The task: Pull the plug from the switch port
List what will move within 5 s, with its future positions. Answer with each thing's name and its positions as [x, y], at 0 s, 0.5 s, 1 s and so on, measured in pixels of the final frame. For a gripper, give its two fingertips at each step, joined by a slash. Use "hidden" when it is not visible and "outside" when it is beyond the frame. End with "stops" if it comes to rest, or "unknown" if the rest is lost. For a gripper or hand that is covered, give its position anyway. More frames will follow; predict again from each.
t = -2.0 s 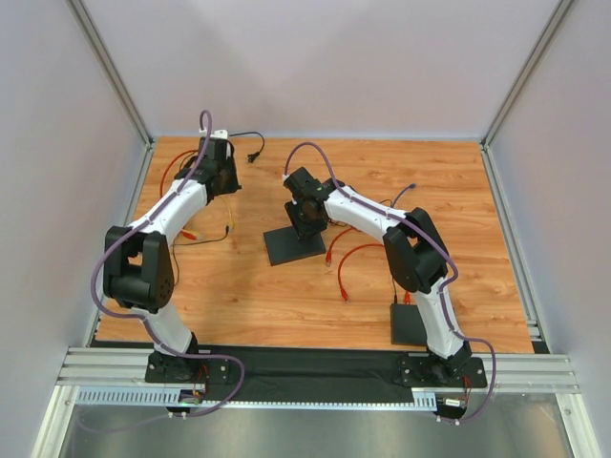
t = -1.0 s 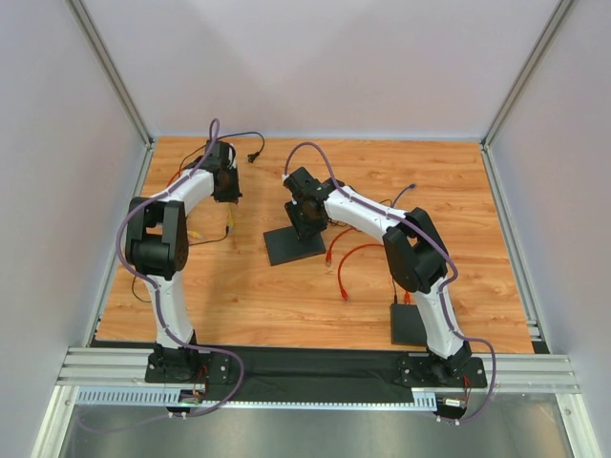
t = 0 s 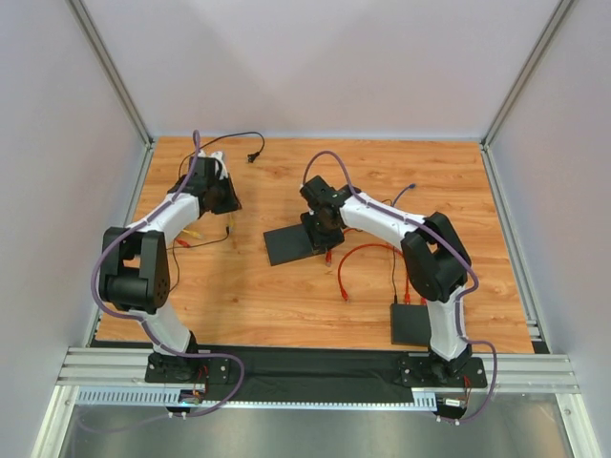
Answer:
small black network switch: [294, 243] [294, 243] [294, 244] [283, 247] [267, 252] [267, 252] [267, 252] [267, 253] [270, 249] stops
robot's left gripper: [239, 207]/[240, 207] [254, 232]/[254, 232] [259, 233]/[259, 233] [267, 230]/[267, 230] [258, 206]/[258, 206] [236, 260]/[236, 260] [249, 272]/[249, 272] [254, 273]/[254, 273] [253, 252]/[253, 252] [231, 236]/[235, 235] [248, 279]/[256, 273]
robot's right gripper: [316, 251]/[328, 247] [328, 244]/[337, 242] [326, 241]/[333, 240] [321, 248]/[327, 247] [303, 263]/[310, 261] [291, 215]/[299, 213] [280, 228]/[287, 227] [280, 238]/[286, 237] [283, 257]/[289, 256] [280, 247]/[289, 245] [282, 229]/[295, 226]

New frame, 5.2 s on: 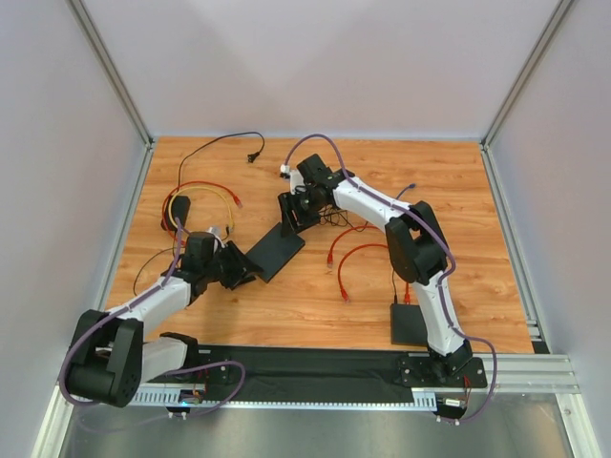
small black network switch: [273, 252] [273, 251] [271, 249] [267, 239] stops
robot's left gripper: [254, 277]/[261, 270] [259, 277]/[265, 269] [251, 266]/[256, 261] [238, 246]/[243, 242] [229, 236]/[238, 229] [254, 259]/[262, 255] [266, 271]/[273, 269] [273, 280]/[280, 279] [278, 278]/[286, 277] [282, 276]/[290, 274] [289, 274]/[297, 273]
robot's right gripper: [284, 234]/[297, 230] [291, 235]/[303, 232] [295, 238]/[300, 238] [287, 244]/[294, 246] [315, 240]/[332, 238] [402, 265]/[418, 270] [431, 278]/[440, 287] [439, 302]/[441, 305] [436, 318]/[436, 318] [434, 322]/[434, 322] [422, 310]/[422, 310]

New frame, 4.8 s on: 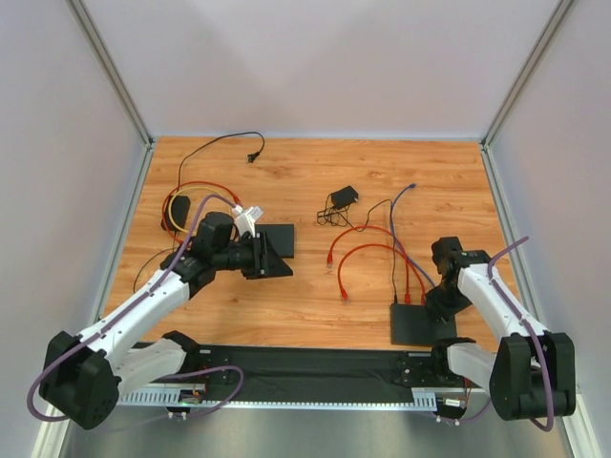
red ethernet cable: [374, 251] [374, 251] [374, 251] [374, 251] [370, 252] [363, 252] stops
blue ethernet cable: [410, 244] [410, 244] [410, 244] [410, 244] [404, 242] [393, 240] stops
robot's left gripper: [285, 273]/[292, 272] [294, 276]/[301, 275] [345, 299]/[353, 300] [374, 321]/[379, 322] [385, 323]/[389, 324] [384, 314]/[389, 315] [377, 299]/[383, 300] [370, 294]/[379, 295] [378, 295]/[386, 293] [383, 294]/[391, 291] [387, 294]/[391, 293]
robot's right gripper: [432, 320]/[432, 320] [418, 301]/[418, 301] [454, 294]/[455, 296] [459, 322]/[460, 324] [455, 319]/[456, 321] [451, 301]/[451, 302] [452, 301]/[453, 303] [427, 277]/[430, 279] [420, 300]/[424, 303] [418, 307]/[422, 310] [415, 309]/[418, 310]

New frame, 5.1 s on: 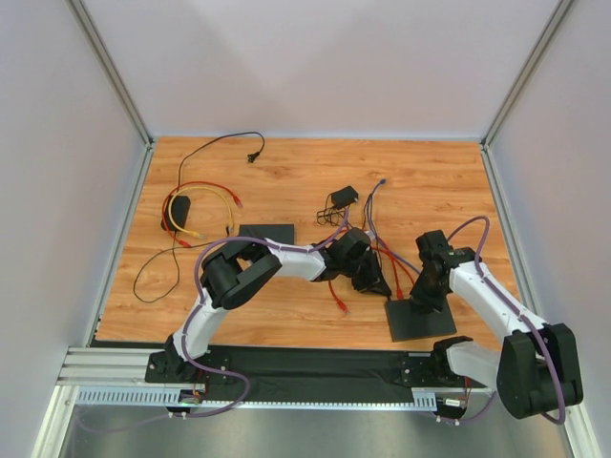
black power adapter with thin cord: [350, 214] [350, 214] [350, 214] [350, 212] [349, 208] [346, 202] stops
robot's left gripper: [388, 294]/[390, 293] [390, 293]/[390, 293] [390, 292]/[390, 292] [389, 290]/[389, 290] [380, 267]/[380, 267] [350, 235]/[350, 235] [326, 222]/[330, 222] [319, 224]/[332, 222] [375, 267]/[383, 266] [390, 291]/[396, 290] [391, 292]/[396, 291]

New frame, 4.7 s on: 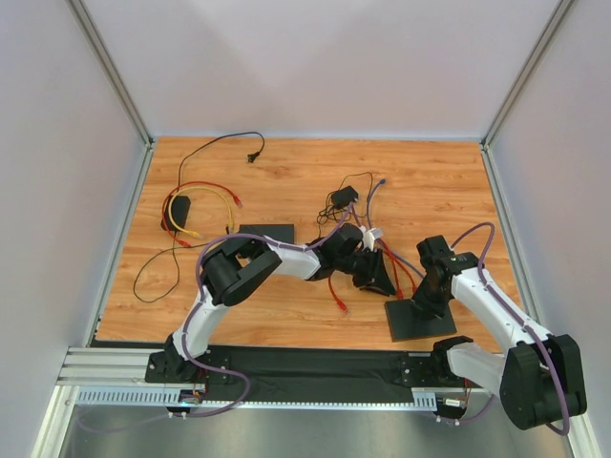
robot's left gripper: [390, 294]/[395, 292] [392, 293]/[398, 292] [398, 296]/[404, 295] [402, 296]/[404, 296] [403, 295]/[403, 295] [402, 293]/[403, 293] [401, 293]/[402, 293] [400, 292]/[400, 292] [396, 286]/[397, 286] [395, 286]/[396, 285] [385, 267]/[385, 267]

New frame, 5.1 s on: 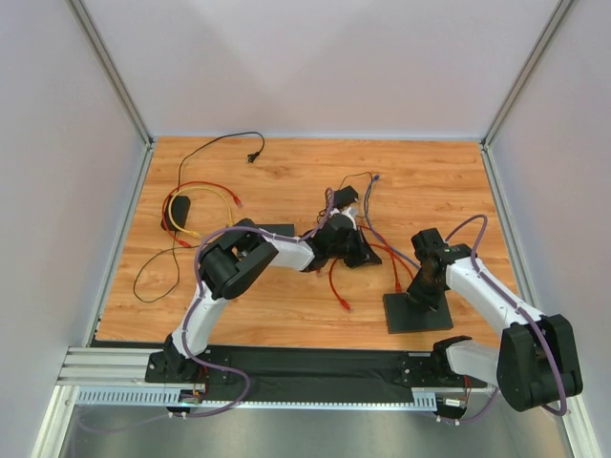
large black network switch: [417, 312] [417, 312] [417, 312] [418, 311] [416, 308] [414, 305] [413, 304] [408, 301] [405, 298] stops
red ethernet cable: [361, 248] [361, 248] [361, 248] [361, 248] [360, 246] [357, 243] [357, 243] [352, 241] stops
red ethernet cable: [368, 267] [368, 267] [368, 267] [368, 267] [367, 265] [366, 263] [366, 263] [360, 260] stops
blue ethernet cable: [389, 236] [389, 236] [389, 236] [389, 236] [388, 233] [385, 231] [385, 231] [378, 227] stops
robot's left gripper: [381, 262]/[381, 262] [388, 282]/[395, 280] [398, 290]/[403, 287] [401, 287]/[401, 287] [400, 284]/[400, 284] [394, 279]/[394, 279] [394, 279]/[394, 279] [389, 275]/[389, 275] [381, 263]/[388, 262] [385, 265]/[389, 264] [381, 272]/[387, 270]
robot's right gripper: [411, 308]/[416, 311] [410, 308]/[415, 311] [410, 308]/[415, 311] [411, 308]/[416, 311] [411, 307]/[416, 310] [407, 302]/[412, 305] [407, 301]/[411, 304] [402, 296]/[407, 300] [401, 293]/[409, 297] [400, 286]/[409, 290] [403, 286]/[412, 289]

